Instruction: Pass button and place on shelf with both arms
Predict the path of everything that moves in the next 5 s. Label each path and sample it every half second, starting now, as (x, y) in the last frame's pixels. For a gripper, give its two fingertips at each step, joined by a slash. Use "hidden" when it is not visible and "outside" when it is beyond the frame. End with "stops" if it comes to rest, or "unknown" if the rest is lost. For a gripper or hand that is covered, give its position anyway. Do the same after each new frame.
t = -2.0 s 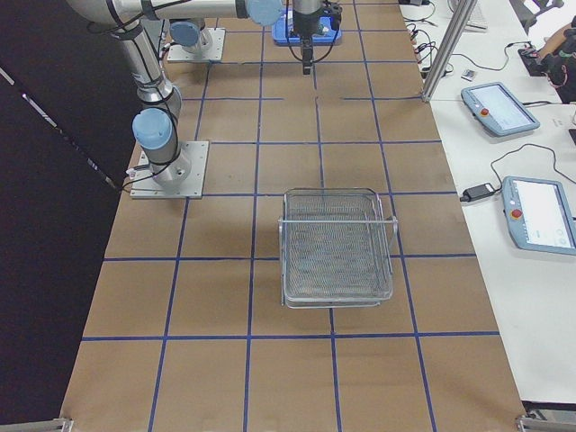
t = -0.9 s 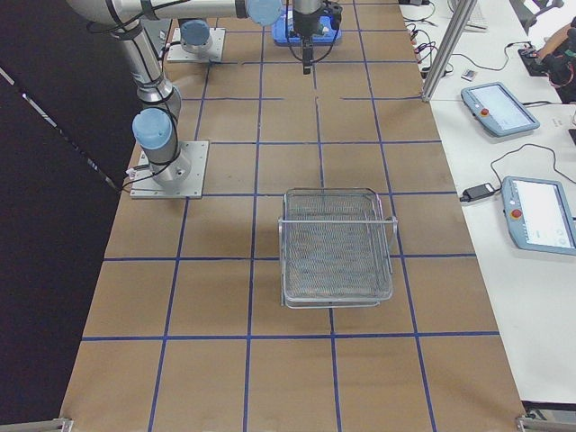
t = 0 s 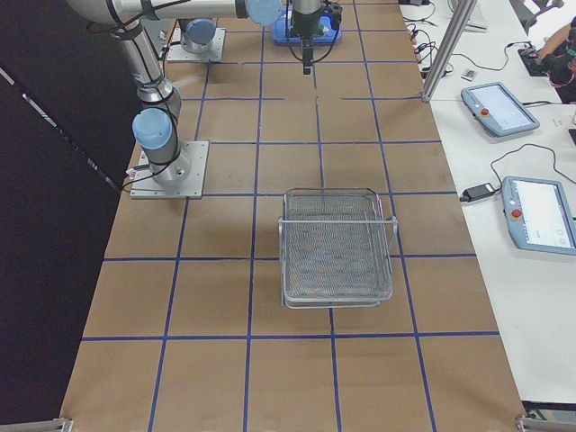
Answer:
right gripper: (307, 75)/(307, 70) (307, 75)/(307, 70) (307, 75)/(307, 70) (307, 75)/(307, 70) (308, 75)/(308, 70) (308, 75)/(308, 70) (308, 75)/(308, 70) (300, 73)/(300, 69) (290, 72)/(290, 67) (283, 61)/(286, 58) (277, 47)/(284, 45)

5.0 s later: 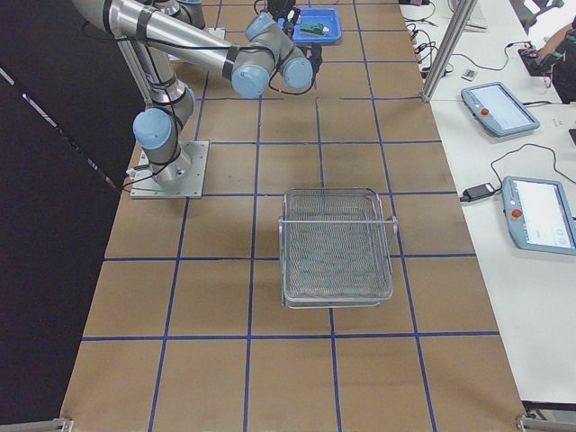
right gripper: (277, 47)/(284, 45) (278, 46)/(285, 44) (278, 45)/(285, 43) (279, 44)/(286, 43) (280, 43)/(286, 42) (282, 42)/(287, 41) (282, 41)/(287, 41) (282, 41)/(287, 41) (288, 62)/(292, 61) (298, 99)/(300, 96) (309, 136)/(309, 131)

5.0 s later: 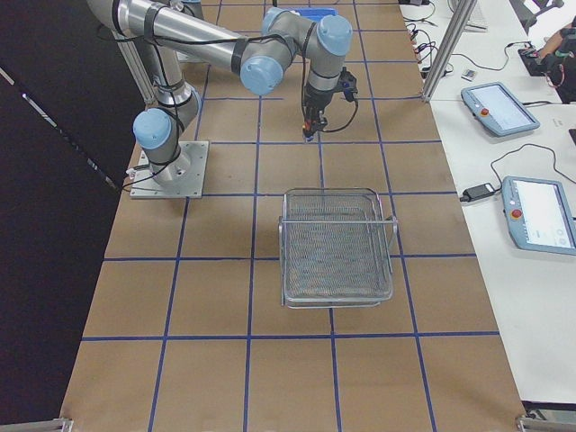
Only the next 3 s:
red-capped push button: (308, 131) (324, 169) (330, 189) (327, 196) (326, 201) stops
right gripper: (309, 136)/(309, 131) (325, 174)/(325, 168) (329, 189)/(330, 183) (323, 187)/(327, 181) (318, 170)/(323, 165) (313, 118)/(316, 113) (308, 65)/(309, 60)

